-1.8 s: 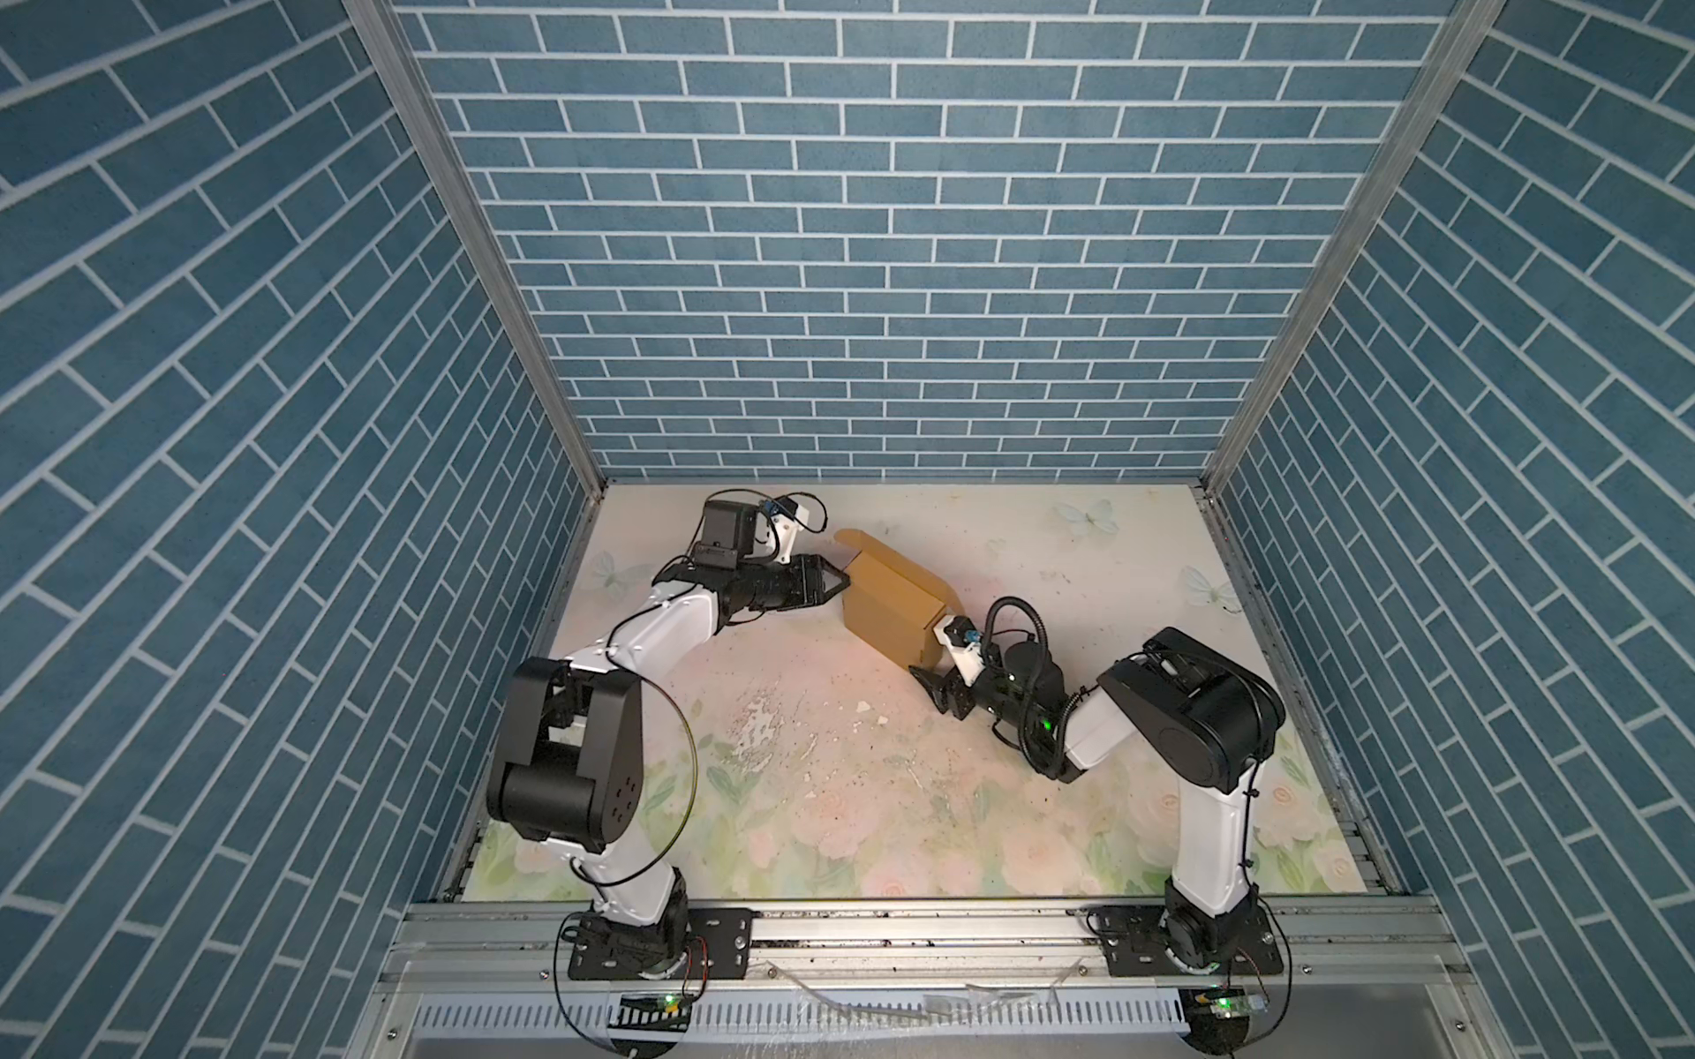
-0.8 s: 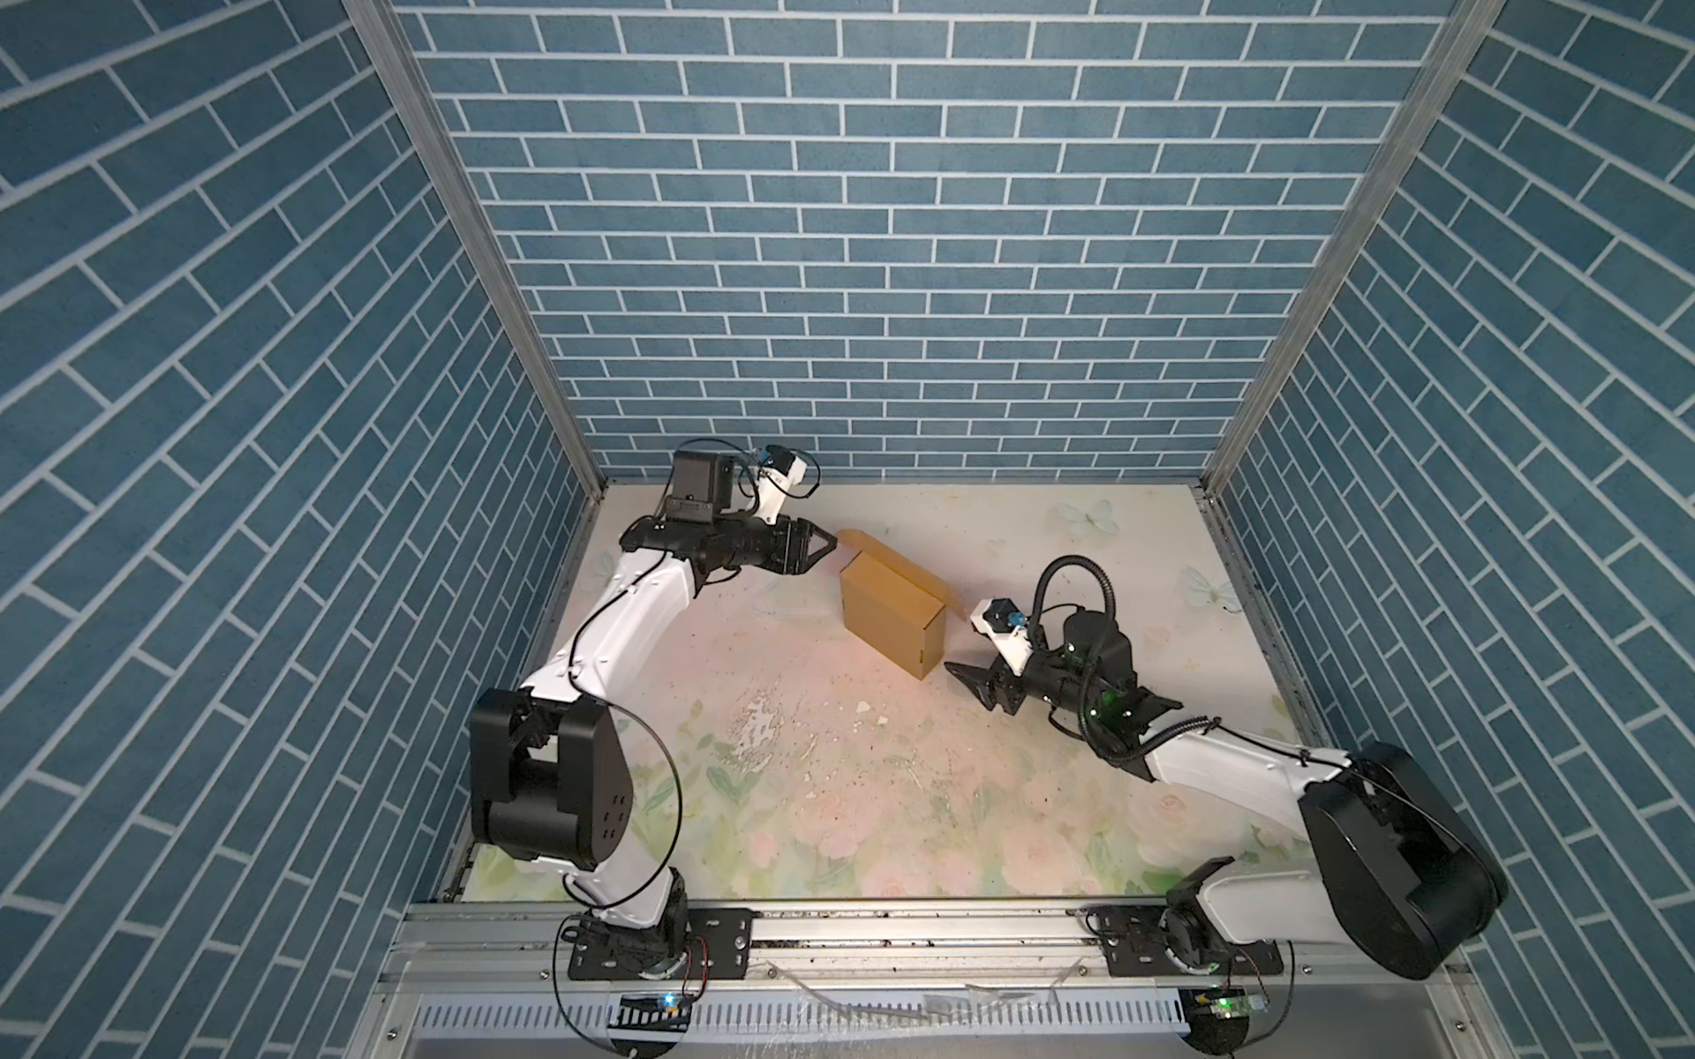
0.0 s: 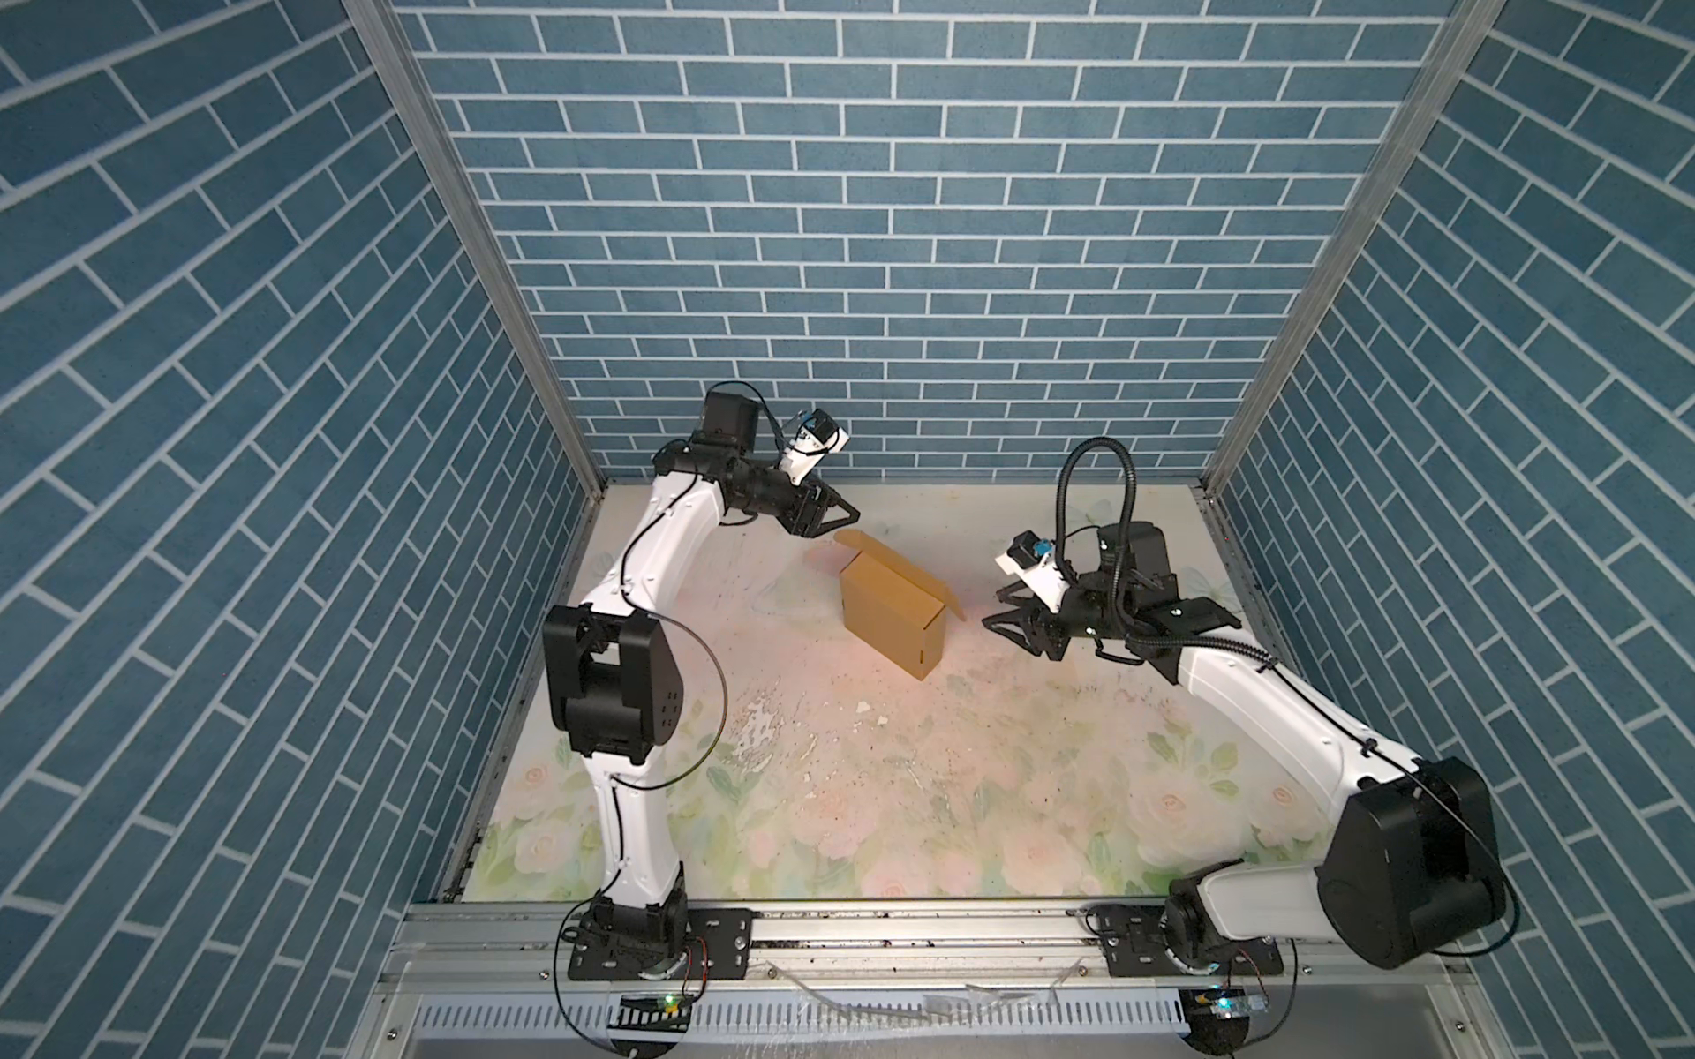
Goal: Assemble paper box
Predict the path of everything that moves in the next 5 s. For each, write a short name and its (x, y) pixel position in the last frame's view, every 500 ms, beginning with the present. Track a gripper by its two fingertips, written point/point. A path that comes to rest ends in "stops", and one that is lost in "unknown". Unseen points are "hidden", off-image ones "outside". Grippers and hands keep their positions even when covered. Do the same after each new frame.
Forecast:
robot's left gripper: (839, 499)/(856, 516) (841, 514)/(855, 530) (849, 533)/(863, 545) (851, 547)/(867, 556) (848, 563)/(864, 573) stops
robot's right gripper: (986, 621)/(999, 597) (975, 610)/(983, 590) (980, 606)/(988, 589) (978, 561)/(992, 546) (938, 568)/(948, 560) (889, 584)/(895, 578) (889, 589)/(893, 584) (875, 590)/(877, 586) (867, 596)/(867, 592) (864, 602)/(864, 599) (946, 571)/(953, 567)

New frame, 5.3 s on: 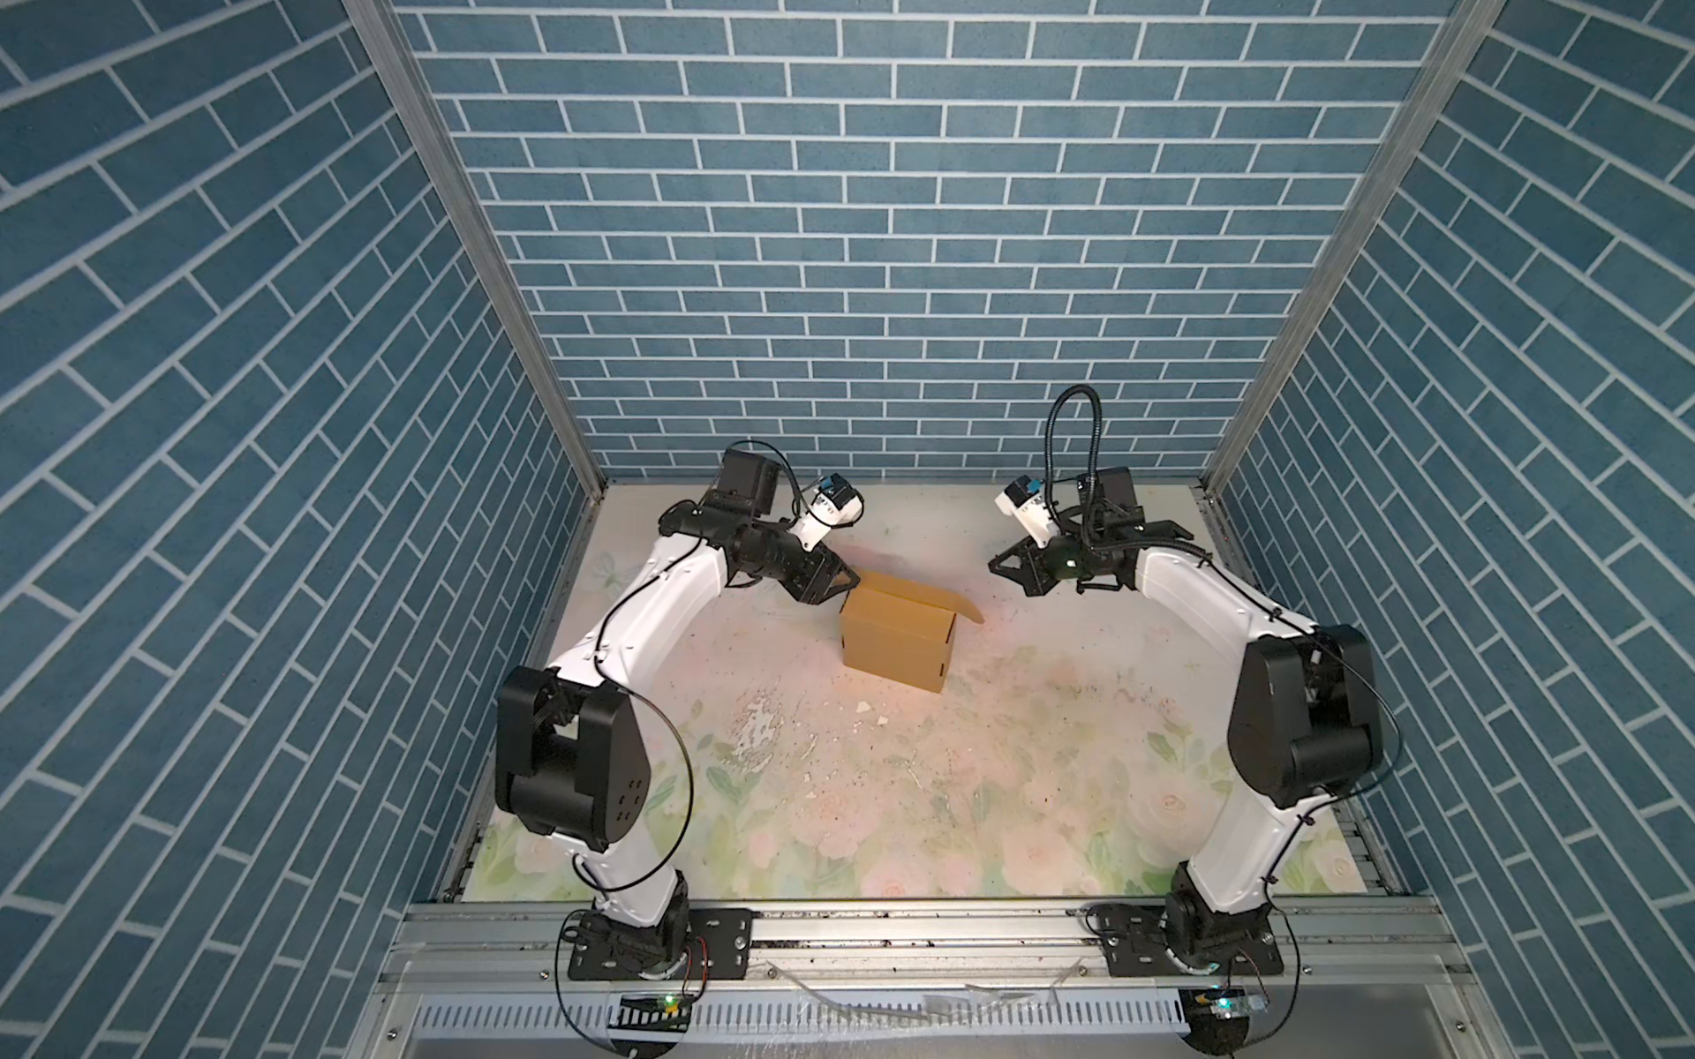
robot's left gripper: (836, 563)/(857, 582) (830, 564)/(845, 580) (834, 565)/(850, 580) (832, 577)/(844, 587) (838, 578)/(846, 584) (849, 583)/(851, 584) (853, 584)/(854, 585) stops
robot's right gripper: (989, 567)/(990, 566) (982, 596)/(983, 595) (975, 615)/(976, 614) (972, 621)/(973, 619) (978, 632)/(979, 630) (969, 638)/(970, 636) (985, 658)/(994, 644) (988, 639)/(999, 628) (985, 631)/(988, 628) (981, 627)/(990, 623) (992, 627)/(1007, 618)

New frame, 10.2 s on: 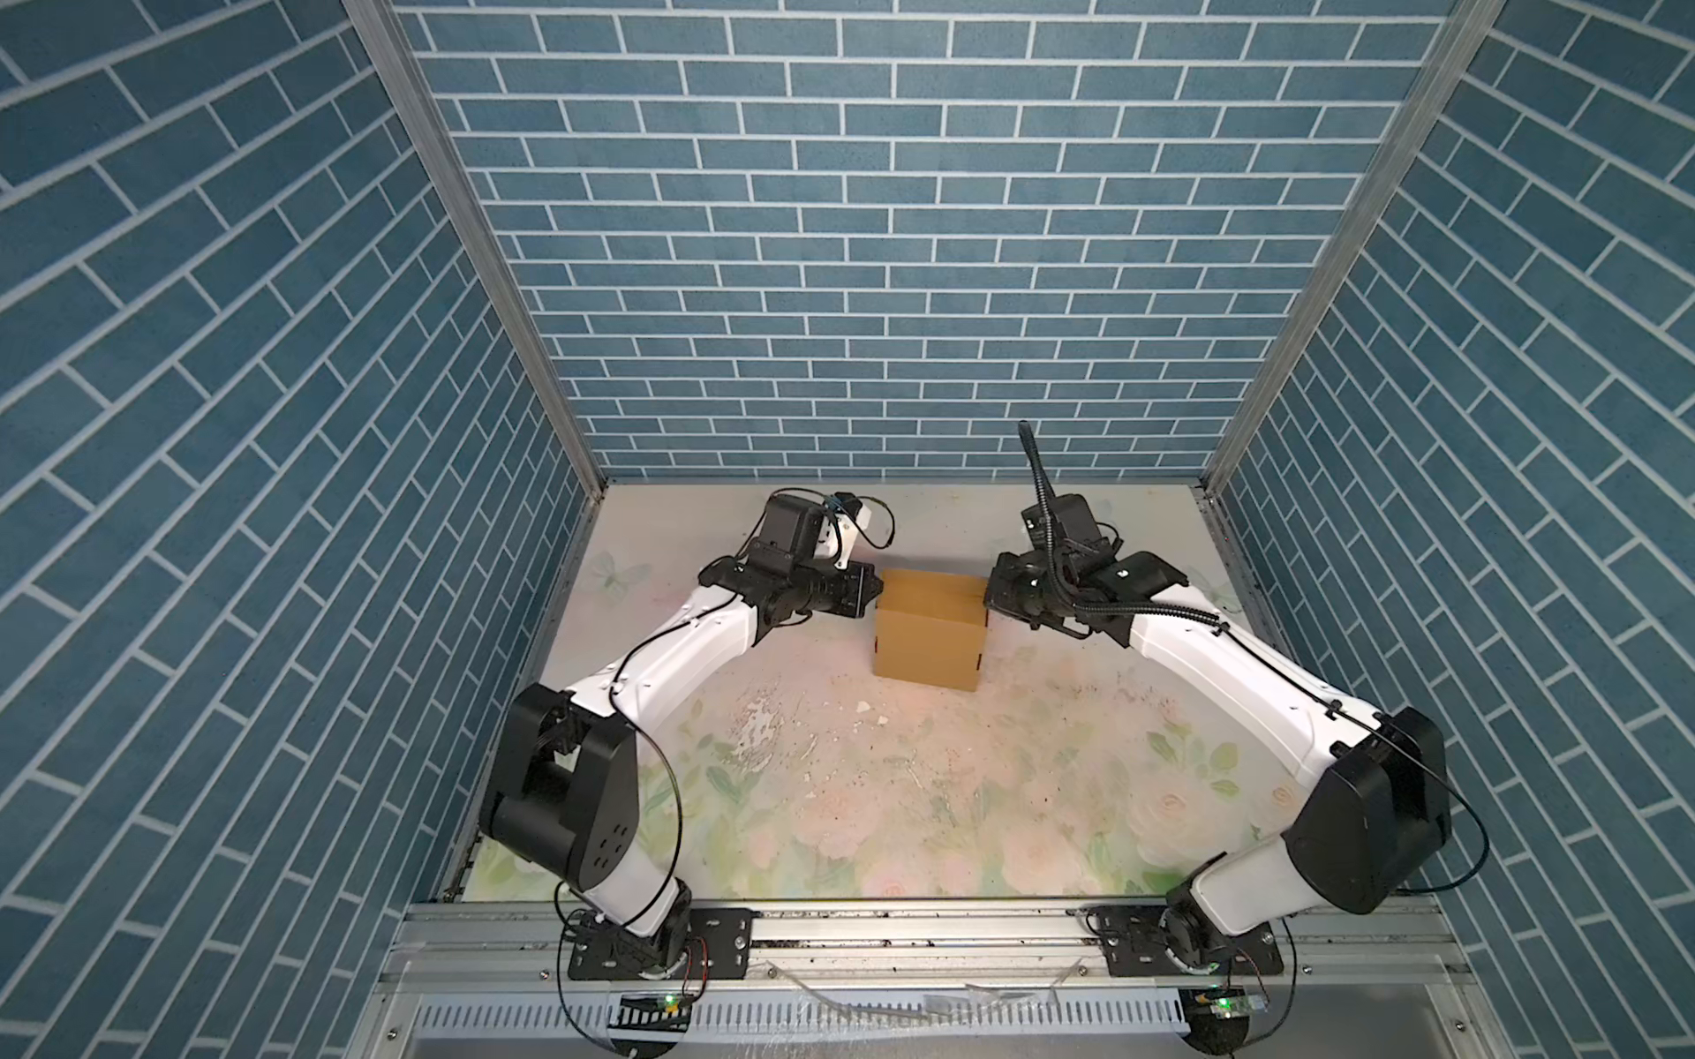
robot's left gripper: (881, 588)/(883, 589) (882, 589)/(884, 589) (885, 591)/(887, 591) (885, 591)/(887, 591) (885, 593)/(887, 594) (885, 594)/(887, 595) (885, 594)/(887, 595) (880, 602)/(890, 606) (876, 606)/(890, 610) (885, 624)/(905, 632) (859, 584)/(882, 587)
robot's right gripper: (987, 592)/(990, 593) (989, 589)/(991, 590) (994, 598)/(995, 598) (989, 602)/(994, 604) (991, 606)/(1003, 609) (957, 537)/(969, 537) (939, 575)/(949, 575) (934, 589)/(943, 588) stops

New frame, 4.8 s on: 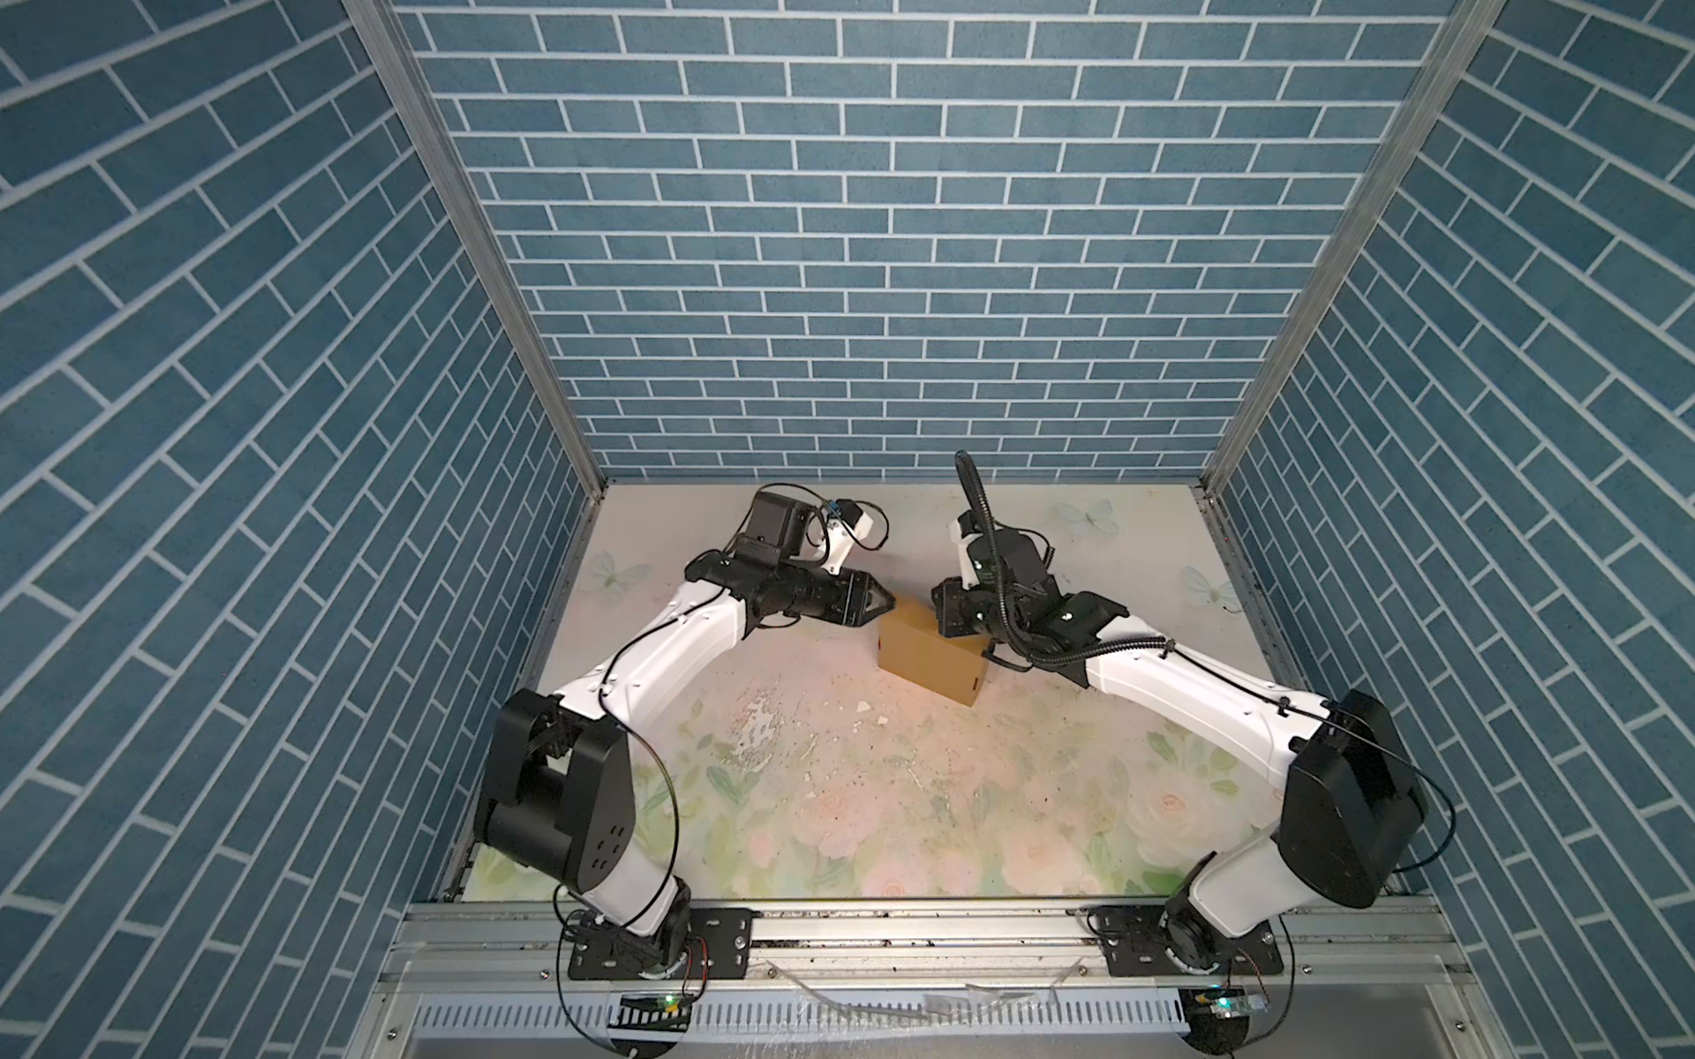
robot's right gripper: (934, 595)/(943, 594) (931, 596)/(940, 595) (932, 596)/(941, 595) (931, 597)/(940, 596) (929, 578)/(941, 577) (959, 616)/(959, 616) (961, 618)/(961, 618) (962, 623)/(963, 622) (974, 618)/(974, 618) (985, 631)/(985, 631) (979, 611)/(980, 611)

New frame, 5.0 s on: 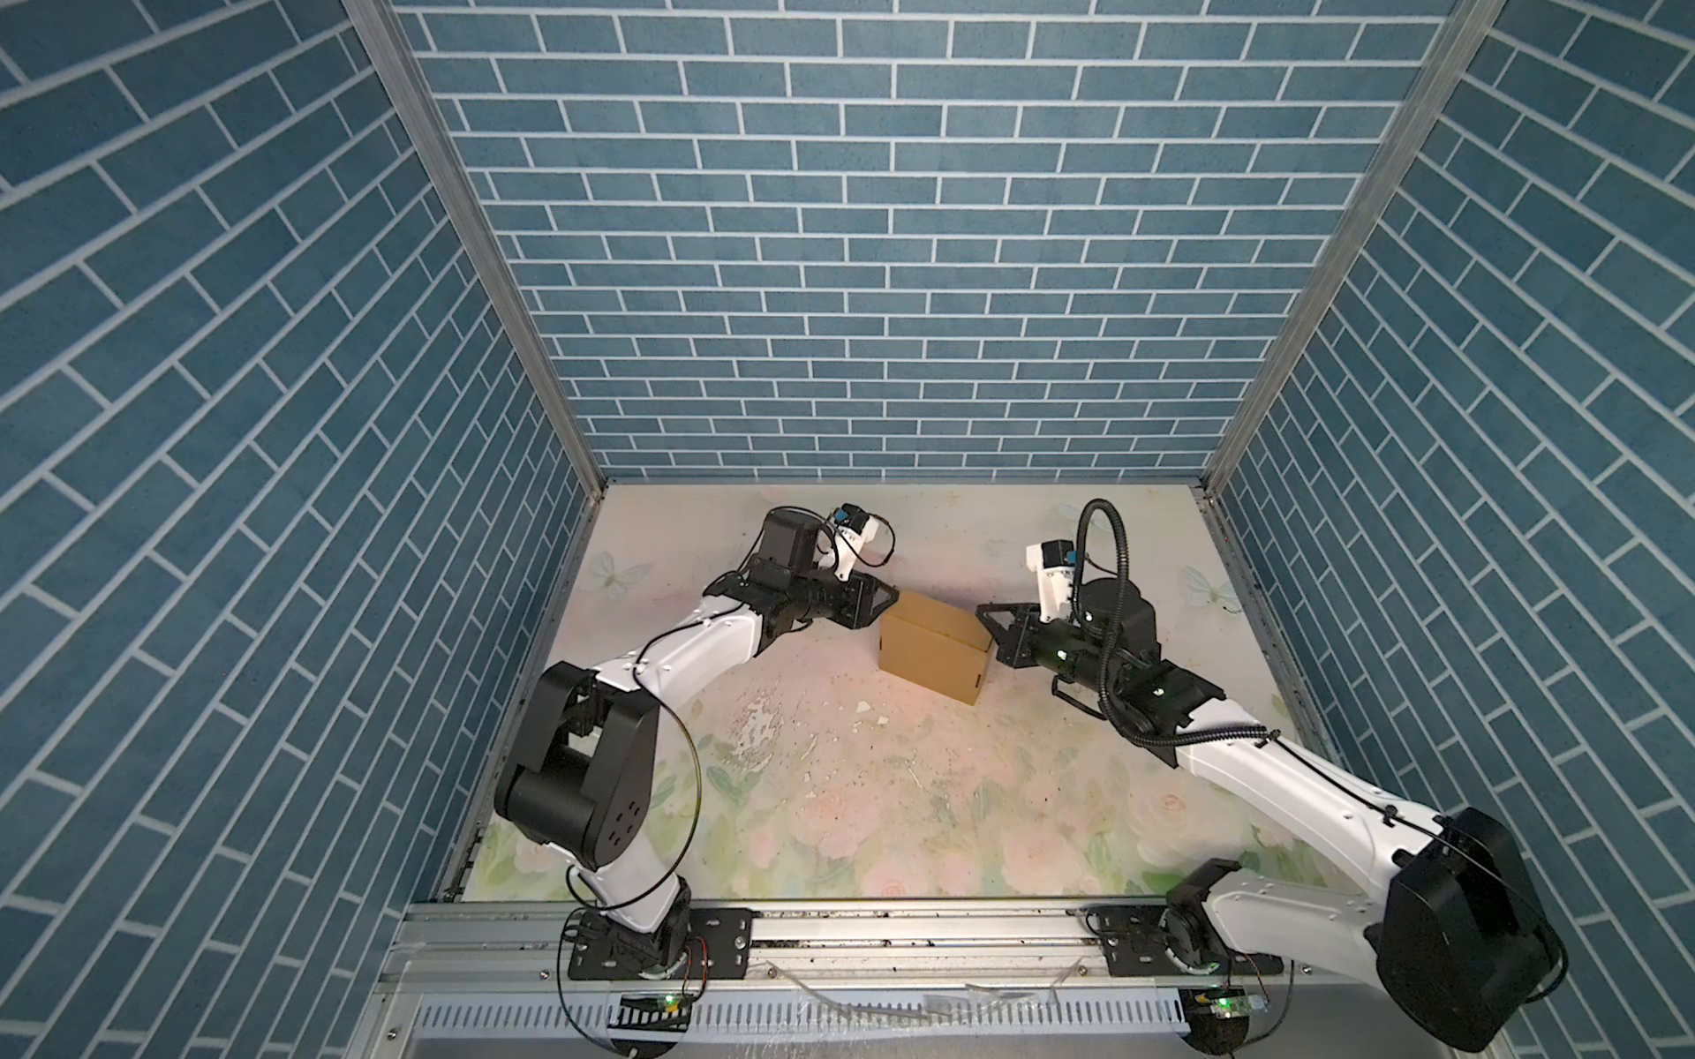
robot's left gripper: (876, 591)/(896, 599) (876, 591)/(896, 599) (875, 591)/(895, 599) (904, 596)/(905, 596) (894, 609)/(894, 610) (889, 603)/(889, 603) (878, 598)/(878, 599) (809, 583)/(831, 586) (778, 595)/(812, 600) stops
robot's right gripper: (979, 611)/(980, 611) (978, 624)/(978, 624) (973, 628)/(973, 628) (974, 626)/(974, 626) (975, 627)/(975, 627) (976, 626)/(977, 626) (969, 597)/(998, 581) (951, 626)/(974, 596) (941, 643)/(958, 615) (937, 639)/(949, 615) (943, 606)/(954, 578)

